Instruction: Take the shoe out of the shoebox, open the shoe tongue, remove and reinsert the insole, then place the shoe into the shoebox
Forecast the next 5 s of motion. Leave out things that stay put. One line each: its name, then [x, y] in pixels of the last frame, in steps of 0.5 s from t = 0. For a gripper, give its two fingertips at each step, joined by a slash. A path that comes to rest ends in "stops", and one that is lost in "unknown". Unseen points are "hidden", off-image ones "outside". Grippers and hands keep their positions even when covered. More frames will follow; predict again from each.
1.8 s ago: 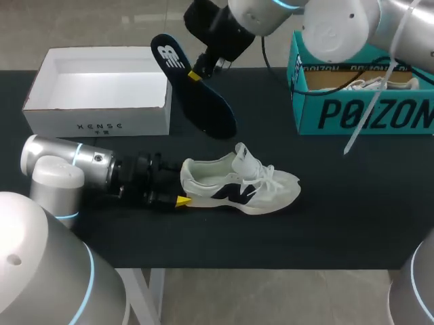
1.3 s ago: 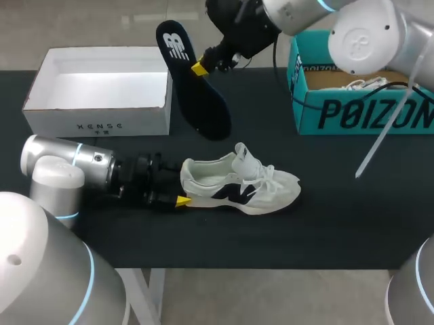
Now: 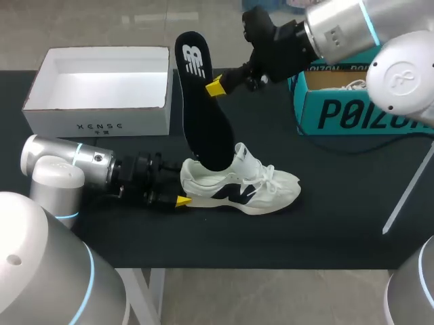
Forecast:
black and blue insole: [204, 104] [213, 99] [213, 98] [213, 98] [213, 98] [213, 98] [213, 98] [213, 98] [217, 98] [225, 98] [231, 99]
robot's left gripper: [194, 177]/[191, 200] [194, 177]/[191, 200] [194, 177]/[191, 200] [194, 177]/[191, 200] [191, 174]/[187, 202] [179, 171]/[170, 199] [174, 164]/[161, 187] [181, 158]/[167, 180] stops
robot's right gripper: [208, 91]/[209, 90] [218, 86]/[218, 86] [218, 86]/[218, 85] [218, 86]/[218, 85] [218, 86]/[218, 85] [218, 86]/[218, 85] [218, 86]/[218, 85] [218, 86]/[218, 85] [218, 86]/[218, 85] [224, 83]/[224, 82] [241, 90]/[241, 90]

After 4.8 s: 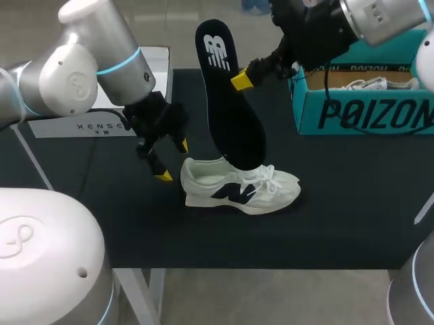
white sneaker: [239, 185] [239, 185] [239, 185] [239, 185] [239, 185] [239, 185] [239, 186] [237, 182] [237, 171] [242, 176] [245, 181]
black and blue insole: [229, 97] [233, 100] [236, 103] stops
robot's left gripper: [183, 155]/[169, 179] [183, 155]/[169, 179] [198, 139]/[184, 165] [214, 143]/[204, 168] [219, 156]/[210, 180] [220, 165]/[217, 175] [219, 171]/[218, 172] [219, 162]/[219, 162] [229, 144]/[228, 144] [244, 146]/[242, 146] [254, 158]/[253, 158]
robot's right gripper: [234, 85]/[234, 84] [243, 92]/[243, 91] stops

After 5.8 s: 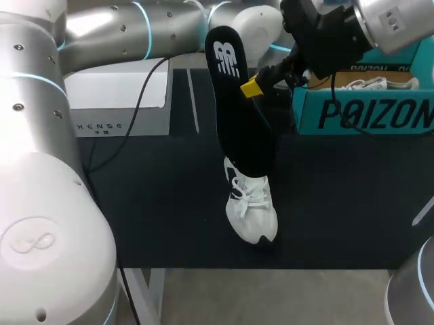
robot's left gripper: [262, 163]/[250, 162] [275, 134]/[242, 139] [250, 117]/[217, 130] [228, 118]/[200, 141] [219, 113]/[204, 145] [220, 115]/[212, 147] [224, 110]/[226, 142] [239, 102]/[242, 133] stops

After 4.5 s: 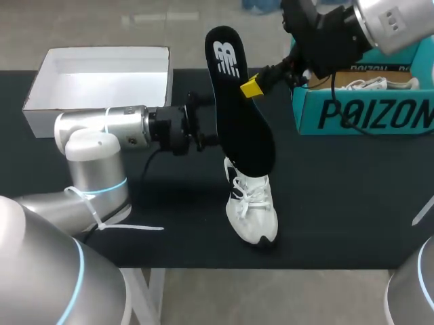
black and blue insole: [239, 105] [244, 102] [275, 107] [303, 123] [307, 123] [302, 119] [303, 120] [299, 121] [275, 115] [254, 114] [246, 113]
robot's right gripper: [244, 92]/[244, 92] [247, 90]/[247, 89] [281, 89]/[281, 89] [314, 110]/[314, 110] [314, 106]/[314, 106] [309, 102]/[309, 102] [309, 102]/[309, 102] [307, 106]/[307, 106] [281, 96]/[281, 96] [254, 93]/[254, 93] [249, 93]/[249, 93]

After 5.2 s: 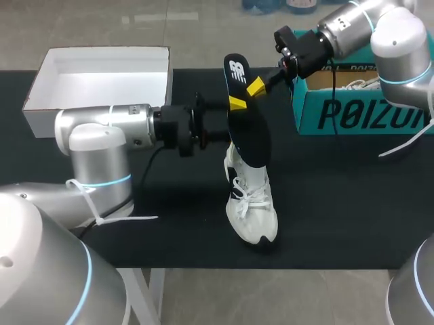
black and blue insole: [246, 112] [248, 110] [246, 116] [243, 125] [241, 127] [240, 129] [240, 130] [239, 129] [240, 129] [238, 125] [236, 117]
robot's left gripper: [246, 106]/[246, 131] [246, 119]/[246, 122] [245, 120]/[245, 122] [239, 124]/[239, 126] [237, 125]/[237, 127] [237, 128]/[237, 129] [236, 127]/[236, 128] [236, 127]/[236, 128] [236, 127]/[236, 128] [237, 121]/[237, 123] [233, 122]/[234, 124]
robot's right gripper: [249, 93]/[249, 93] [249, 95]/[249, 95] [250, 96]/[252, 100] [270, 94]/[277, 98] [277, 102]/[286, 93] [286, 104]/[301, 87] [284, 107]/[304, 86] stops

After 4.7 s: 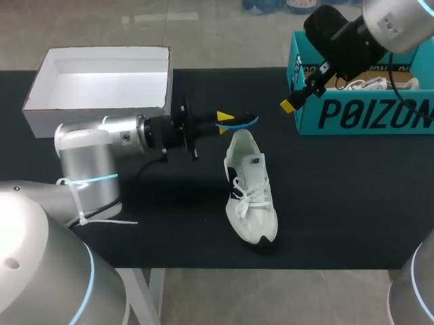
black and blue insole: [237, 122] [235, 114] [235, 113] [237, 113] [234, 107] [231, 103] [230, 97] [229, 94] [233, 99] [232, 98] [228, 95]
robot's left gripper: [235, 120]/[235, 122] [234, 120]/[234, 122] [234, 120]/[235, 121] [235, 125]/[235, 126] [233, 117]/[233, 118] [230, 115]/[230, 116] [229, 112]/[229, 113] [229, 98]/[229, 98] [230, 89]/[230, 88] [225, 80]/[225, 79] [226, 84]/[226, 83]

